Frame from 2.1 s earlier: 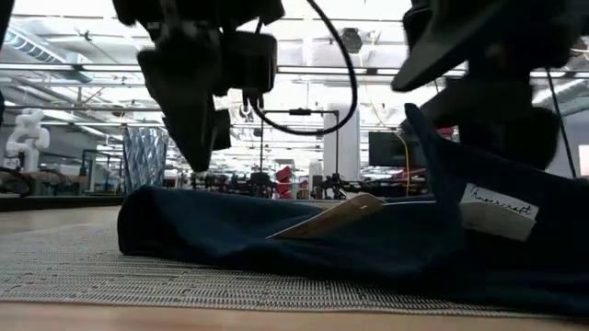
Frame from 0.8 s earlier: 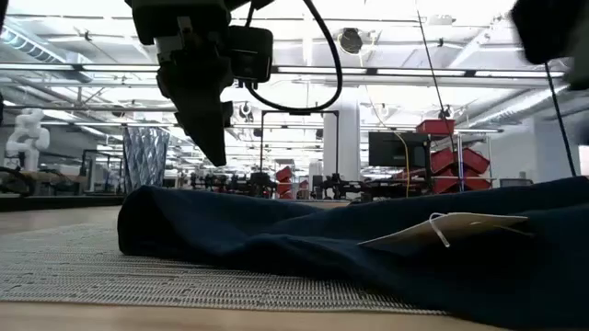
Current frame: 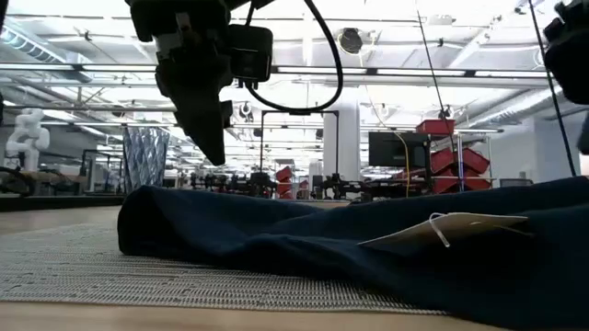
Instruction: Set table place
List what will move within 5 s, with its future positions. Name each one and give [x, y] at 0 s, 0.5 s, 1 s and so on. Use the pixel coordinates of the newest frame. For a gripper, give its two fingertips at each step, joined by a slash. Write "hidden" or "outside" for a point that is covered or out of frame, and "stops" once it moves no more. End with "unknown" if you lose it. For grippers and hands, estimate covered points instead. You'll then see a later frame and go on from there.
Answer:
dark blue cloth napkin: [387, 243] [387, 243] [387, 244] [387, 243] [387, 243] [385, 243] [377, 243] [374, 244] [373, 248] stops
left gripper: [217, 165]/[224, 164] [217, 165]/[224, 164] [217, 165]/[224, 164] [217, 166]/[224, 164] [217, 166]/[224, 164] [217, 166]/[224, 165] [217, 166]/[224, 165] [217, 166]/[224, 165] [217, 166]/[224, 165] [223, 173]/[230, 170] [237, 188]/[245, 183]
right gripper: [581, 151]/[587, 179] [526, 176]/[575, 200] [501, 172]/[545, 202] [512, 184]/[545, 205] [524, 197]/[545, 208] [535, 206]/[546, 208] [536, 197]/[547, 200] [522, 185]/[532, 188] [512, 185]/[522, 187] [497, 188]/[508, 192] [484, 182]/[498, 192]

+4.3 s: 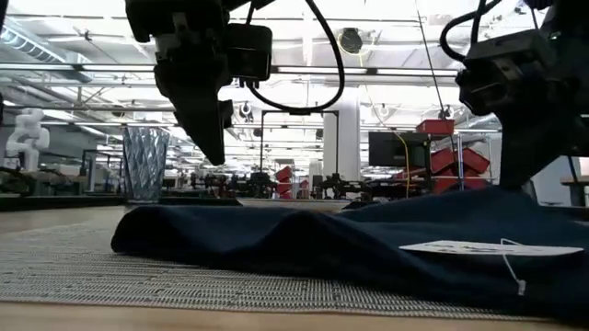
dark blue cloth napkin: [373, 249] [372, 250] [371, 251] [371, 252] [371, 252] [376, 253] [382, 256] stops
left gripper: [217, 166]/[224, 165] [231, 182]/[239, 178] [245, 197]/[255, 191] [260, 209]/[270, 201] [278, 206]/[285, 197] [286, 210]/[292, 205] [287, 218]/[293, 216] [290, 218]/[296, 216] [293, 218]/[299, 216] [295, 217]/[302, 212] [297, 216]/[305, 207]
right gripper: [502, 190]/[512, 192] [489, 184]/[502, 192] [476, 179]/[493, 192] [466, 174]/[486, 191] [472, 173]/[492, 191] [476, 174]/[495, 192] [478, 175]/[497, 193] [480, 178]/[499, 195] stops

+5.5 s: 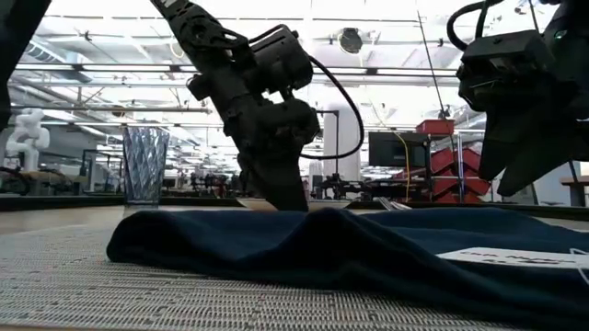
dark blue cloth napkin: [384, 257] [374, 266] [368, 272] [368, 272] [368, 272] [364, 273] [356, 274] [349, 275] stops
grey woven placemat: [272, 273] [275, 279] [276, 282] [276, 282] [276, 282] [275, 283] [273, 284] stops
left gripper: [300, 219]/[306, 216] [292, 217]/[301, 209] [288, 217]/[298, 207] [289, 218]/[297, 211] [290, 219]/[297, 215] [290, 220]/[283, 216] [289, 222]/[262, 215] [288, 222]/[247, 214] [284, 221]/[261, 210] [280, 219]/[275, 207] [279, 218]/[287, 205]

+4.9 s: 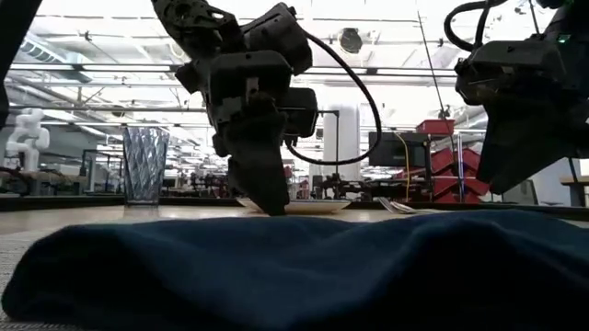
dark blue cloth napkin: [345, 277] [351, 274] [354, 273] [355, 273] [357, 272] [358, 271] [367, 270] [361, 269] [352, 264] [359, 260] [359, 260]
left gripper: [277, 218]/[285, 204] [286, 220]/[294, 210] [289, 220]/[297, 212] [286, 219]/[295, 211] [290, 221]/[298, 214] [294, 222]/[301, 218] [302, 222]/[309, 219] [287, 222]/[294, 219] [267, 220]/[273, 217] [273, 216]/[279, 213] [266, 213]/[274, 208]

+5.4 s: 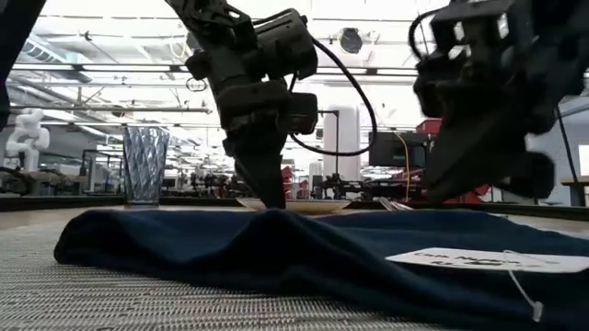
dark blue cloth napkin: [359, 260] [359, 260] [359, 260] [362, 262] [365, 264] [364, 264] [364, 264] [356, 264] [354, 264] [354, 264] [373, 264]
left gripper: [278, 214]/[283, 211] [286, 216]/[292, 213] [288, 217]/[294, 214] [288, 218]/[294, 215] [289, 220]/[294, 217] [291, 200]/[296, 197] [249, 217]/[257, 213] [218, 220]/[225, 218] [224, 155]/[229, 152] [72, 238]/[87, 234] [99, 238]/[112, 234]
right gripper: [424, 186]/[432, 200] [399, 198]/[409, 210] [429, 203]/[441, 213] [500, 215]/[515, 222] [575, 227]/[586, 230] [586, 211]/[587, 215] [560, 245]/[576, 242] [582, 224]/[586, 224] [496, 165]/[517, 165] [529, 234]/[541, 232] [587, 234]/[587, 233]

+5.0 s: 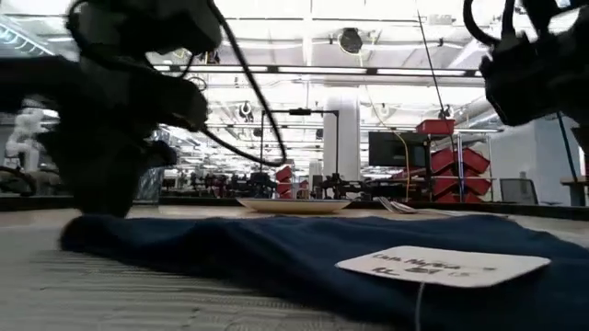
dark blue cloth napkin: [373, 264] [377, 263] [379, 263] [379, 263] [378, 263] [374, 262] [370, 261] [354, 257] [344, 255] stops
left gripper: [99, 238]/[112, 234] [188, 161]/[195, 144] [254, 108]/[242, 133] [256, 115]/[239, 144] [239, 124]/[225, 151] [205, 197]/[206, 204] [171, 269]/[186, 258] stops
right gripper: [587, 234]/[587, 233] [454, 194]/[461, 193] [385, 196]/[395, 194] [412, 220]/[420, 217] [404, 218]/[412, 216] [408, 221]/[418, 219] [412, 223]/[423, 222] [387, 221]/[396, 219] [367, 218]/[375, 218] stops

